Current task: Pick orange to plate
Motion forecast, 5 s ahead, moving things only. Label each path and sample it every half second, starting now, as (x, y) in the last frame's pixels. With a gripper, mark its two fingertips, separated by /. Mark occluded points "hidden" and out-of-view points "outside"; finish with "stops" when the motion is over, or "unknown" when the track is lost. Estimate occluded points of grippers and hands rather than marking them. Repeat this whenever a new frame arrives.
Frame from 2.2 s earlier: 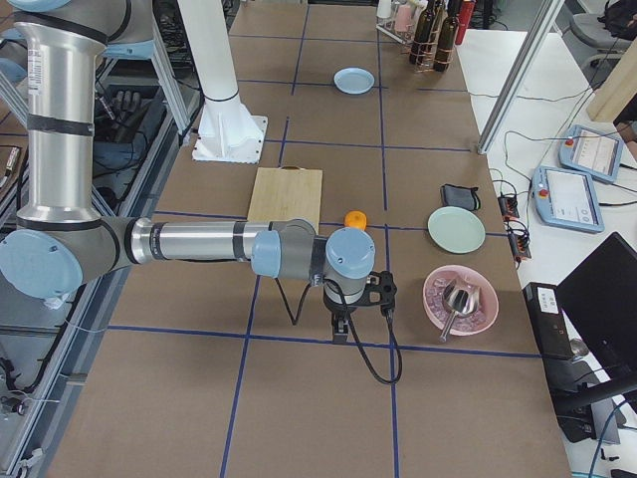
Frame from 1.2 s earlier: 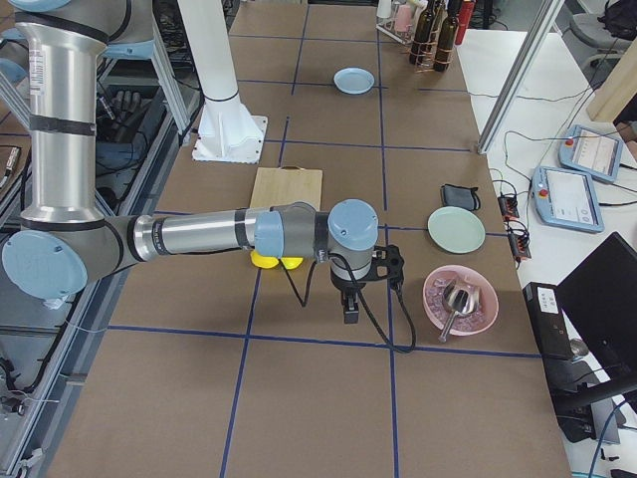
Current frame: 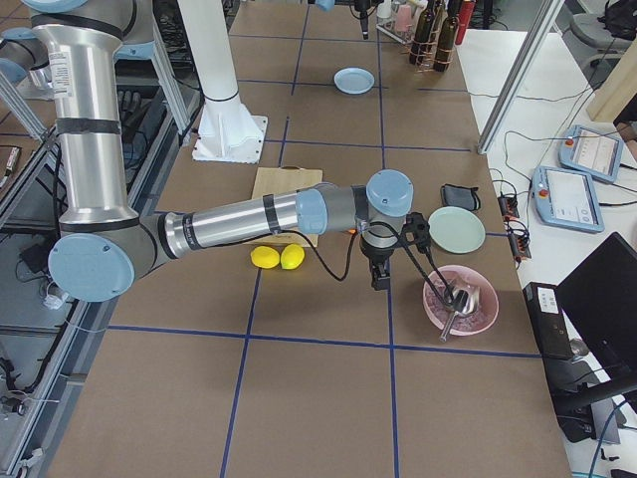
light blue plate: (353, 81) (353, 81) (353, 81) (353, 81) (352, 82) (357, 87) (364, 95) (371, 103) (368, 117) (361, 132) (357, 142)
robot's left gripper: (367, 30)/(366, 38) (356, 51)/(357, 59) (350, 63)/(351, 71) (351, 67)/(351, 74) (352, 71)/(352, 72) (356, 60)/(356, 60) (374, 63)/(374, 63) (363, 104)/(364, 104) (356, 123)/(356, 123) (353, 126)/(353, 126) (356, 118)/(360, 123)
robot's right gripper: (368, 252)/(376, 285) (368, 249)/(374, 281) (368, 248)/(374, 280) (368, 248)/(374, 280) (369, 248)/(375, 280) (369, 245)/(375, 277) (372, 239)/(377, 270) (381, 216)/(384, 246) (380, 200)/(382, 228) (380, 196)/(381, 223) (378, 194)/(380, 221)

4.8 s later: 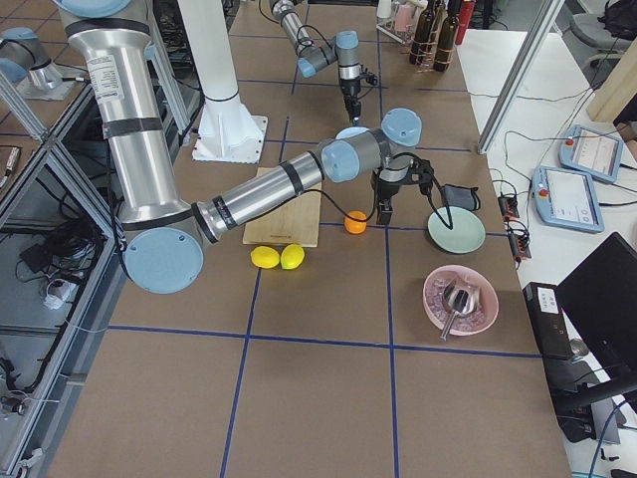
orange fruit: (355, 222) (355, 222) (355, 222) (355, 222) (355, 222) (355, 222) (355, 222) (360, 199) (365, 174) (367, 153) (360, 143)
robot's left gripper: (352, 124)/(355, 126) (361, 109)/(368, 114) (362, 89)/(367, 98) (364, 73)/(367, 82) (365, 71)/(368, 80) (365, 71)/(369, 80) (366, 71)/(369, 80) (372, 64)/(374, 73) (383, 44)/(383, 55) (388, 21)/(384, 33) (389, 1)/(383, 14)
robot's right gripper: (379, 196)/(380, 223) (378, 192)/(380, 218) (370, 190)/(372, 212) (361, 197)/(365, 217) (359, 204)/(363, 224) (357, 210)/(361, 229) (355, 212)/(359, 231) (359, 203)/(362, 219) (369, 166)/(372, 181) (369, 144)/(371, 158) (360, 134)/(362, 146)

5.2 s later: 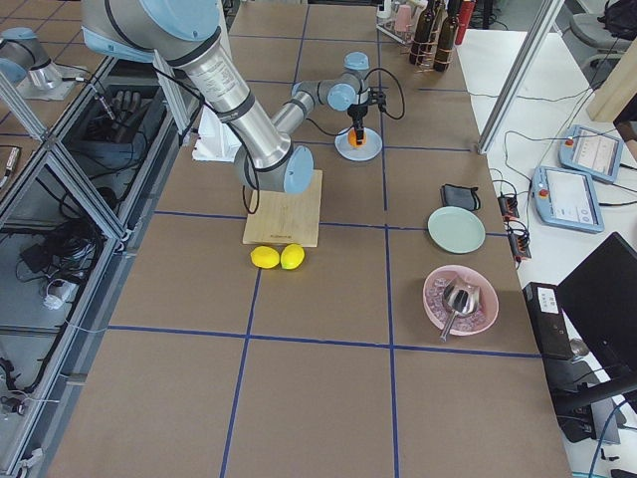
robot's left gripper: outside/(382, 10) outside/(382, 9) outside/(382, 8) outside outside outside stops
robot's right gripper: (357, 133)/(359, 145) (356, 136)/(358, 148) (363, 126)/(366, 141) (372, 126)/(375, 142) (381, 163)/(390, 184) (375, 217)/(387, 243) (366, 261)/(377, 292) (356, 295)/(363, 331) (347, 308)/(352, 345) (353, 307)/(357, 344) (354, 308)/(357, 345)

